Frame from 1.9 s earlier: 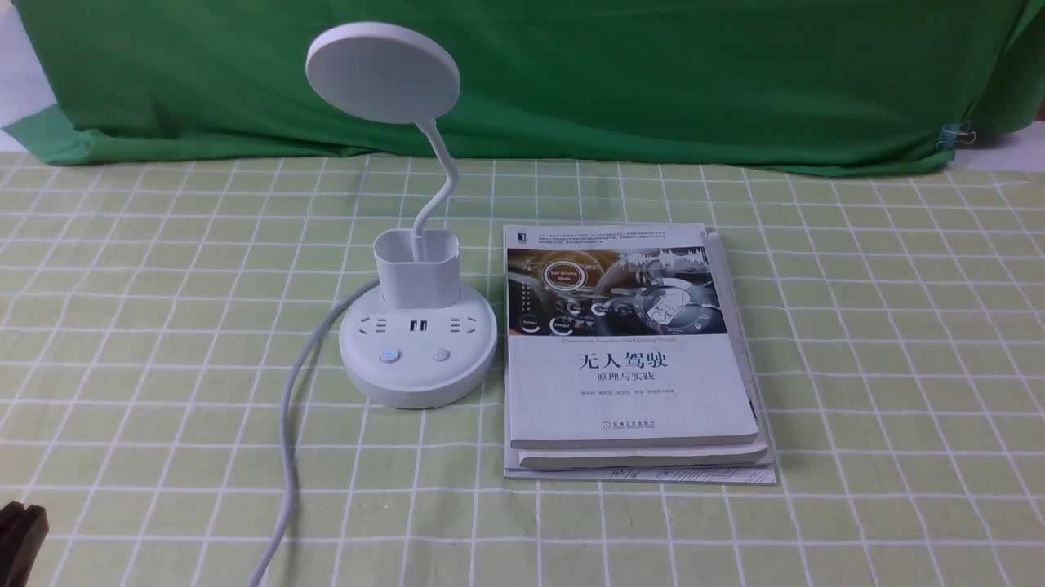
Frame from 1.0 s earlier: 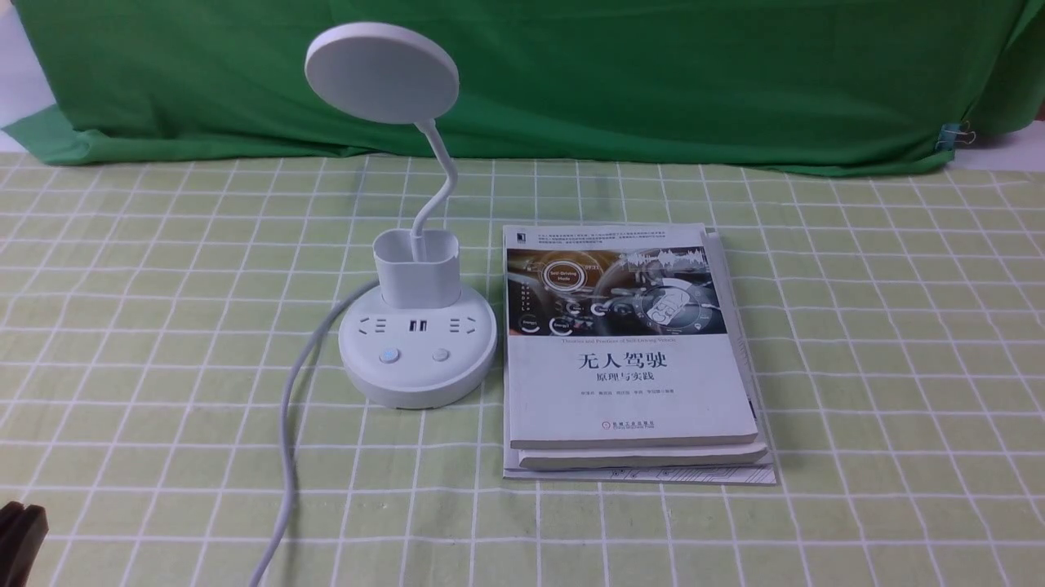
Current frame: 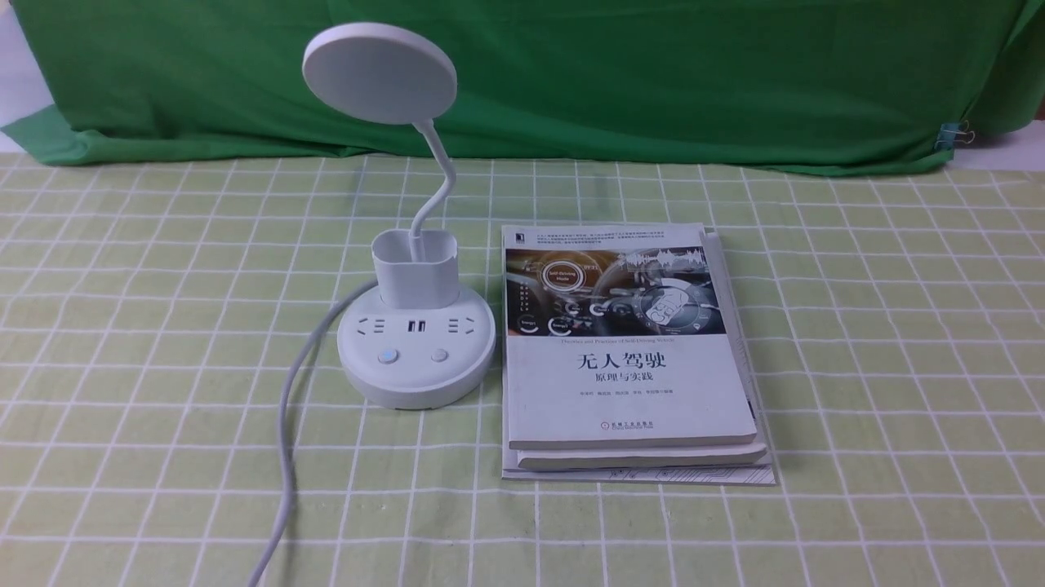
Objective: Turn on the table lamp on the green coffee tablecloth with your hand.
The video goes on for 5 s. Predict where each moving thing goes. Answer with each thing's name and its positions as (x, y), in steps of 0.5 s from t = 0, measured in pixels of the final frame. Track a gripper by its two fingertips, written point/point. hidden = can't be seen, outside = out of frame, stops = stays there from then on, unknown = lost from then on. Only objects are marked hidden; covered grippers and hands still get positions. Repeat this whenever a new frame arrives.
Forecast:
robot's left gripper: outside outside (217, 289)/(219, 289) (425, 327)/(427, 328) (447, 334)/(449, 335) (408, 336)/(410, 337) (440, 317)/(442, 318) (434, 326)/(436, 326) (437, 325)/(439, 326) (448, 330)/(450, 330) (448, 345)/(450, 345)

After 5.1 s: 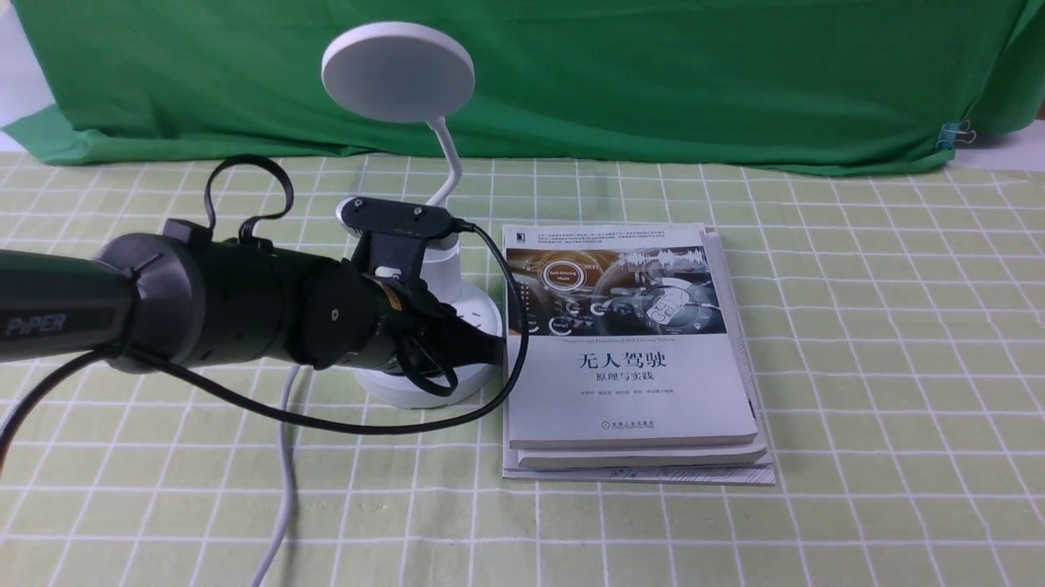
robot's left gripper: (449, 344)/(451, 345) (450, 335)/(452, 335) (450, 334)/(452, 334) (451, 339)/(453, 340) (441, 353)/(443, 353) (442, 366)/(443, 367) (417, 366)/(419, 366) (253, 442)/(255, 443) (76, 404)/(79, 406) (72, 421)/(77, 422) outside

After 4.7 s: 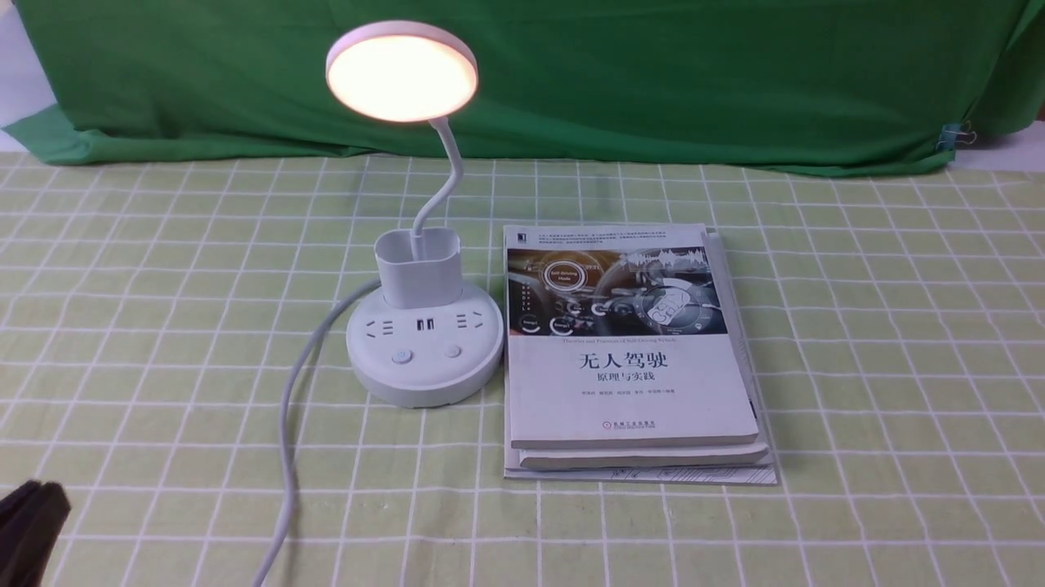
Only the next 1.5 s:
robot's left gripper: (23, 494)/(28, 495) outside outside outside

